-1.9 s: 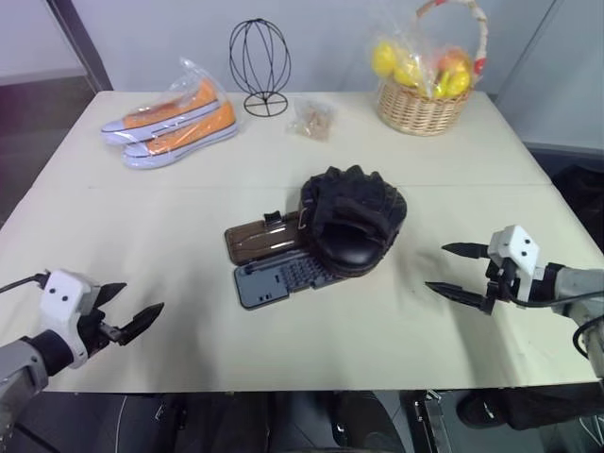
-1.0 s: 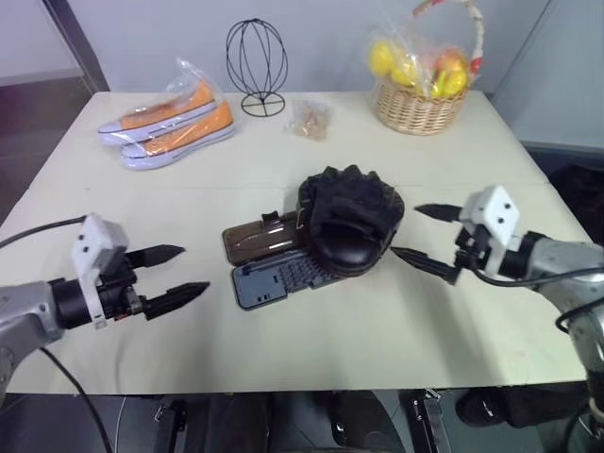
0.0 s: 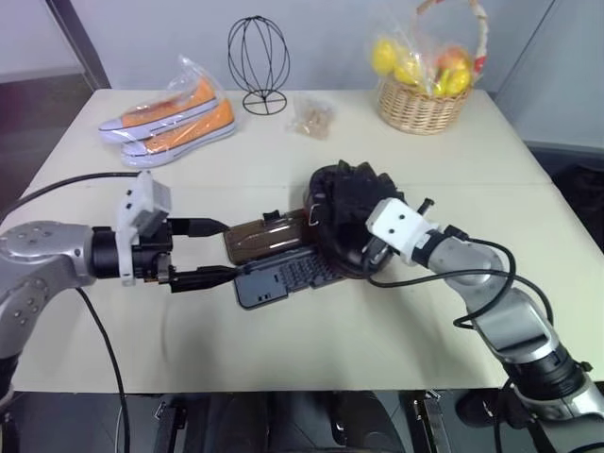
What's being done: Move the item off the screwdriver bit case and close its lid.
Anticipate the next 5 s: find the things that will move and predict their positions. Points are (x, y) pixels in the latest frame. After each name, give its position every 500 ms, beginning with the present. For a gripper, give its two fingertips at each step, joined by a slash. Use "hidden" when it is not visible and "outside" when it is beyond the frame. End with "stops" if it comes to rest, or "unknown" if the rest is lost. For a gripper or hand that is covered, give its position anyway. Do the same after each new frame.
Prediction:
black boxing focus mitt: (358, 220) (475, 241) (496, 250) (494, 257) stops
screwdriver bit case with hinged lid: (286, 257) (286, 257) (286, 257) (286, 257) (286, 257) (286, 257) (290, 264) (297, 277) (304, 289) stops
left gripper: (230, 228)/(243, 271) (268, 222)/(274, 268) (262, 217)/(269, 260) (245, 213)/(255, 252) (226, 202)/(243, 230) (242, 212)/(251, 230) (254, 221)/(259, 234) (266, 230)/(268, 241) (277, 240)/(277, 248) (275, 257)/(275, 273) (277, 291)/(277, 299)
right gripper: (343, 202)/(335, 213) (451, 225)/(444, 235) (468, 223)/(456, 256) (462, 215)/(444, 277) (394, 228)/(388, 282) (380, 228)/(375, 281) (389, 234)/(384, 287) (400, 246)/(395, 300) (410, 258)/(406, 313) (395, 250)/(391, 299) (370, 234)/(365, 277)

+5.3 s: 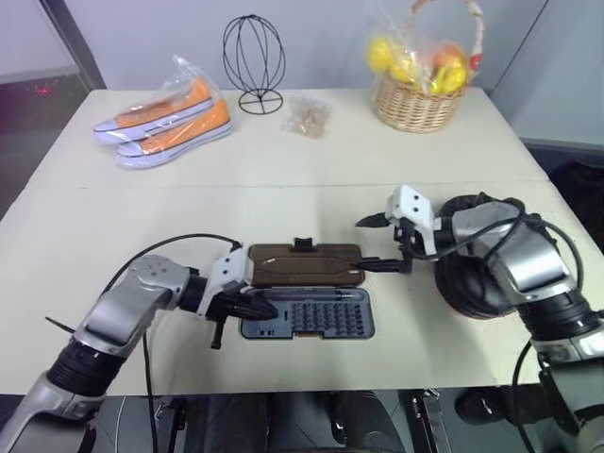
left gripper: (277, 311)/(277, 315) (280, 319)/(280, 323) (281, 317)/(280, 321) (280, 317)/(279, 322) (276, 310)/(277, 330) (271, 302)/(276, 339) (263, 217)/(260, 237) (261, 223)/(261, 226) (277, 238)/(277, 241) (286, 260)/(285, 265) (292, 281)/(290, 285)
right gripper: (355, 225)/(350, 264) (341, 225)/(336, 256) (335, 238)/(333, 251) (332, 243)/(332, 248) (336, 239)/(337, 244) (341, 235)/(342, 241) (342, 235)/(343, 240) (340, 234)/(341, 240) (347, 243)/(346, 255) (381, 295)/(378, 330) (405, 335)/(402, 389)

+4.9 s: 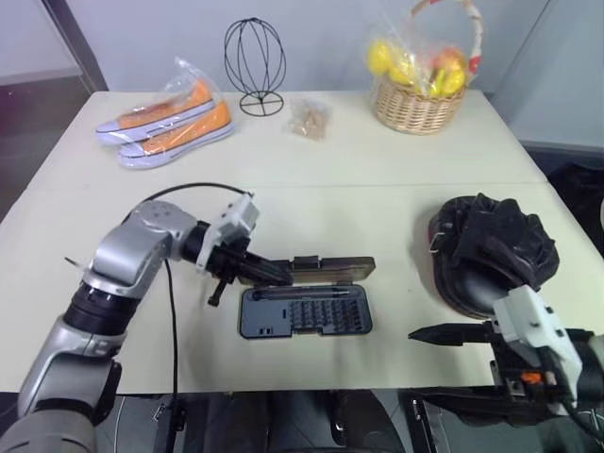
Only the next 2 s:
screwdriver bit case with hinged lid: (306, 297) (308, 309) stops
left gripper: (293, 278)/(291, 283) (290, 291)/(288, 295) (297, 252)/(295, 255) (305, 269)/(303, 272) (310, 283)/(307, 286)
right gripper: (408, 336)/(404, 391) (397, 331)/(393, 383) (370, 340)/(367, 377) (321, 352)/(320, 356) (300, 340)/(298, 344)

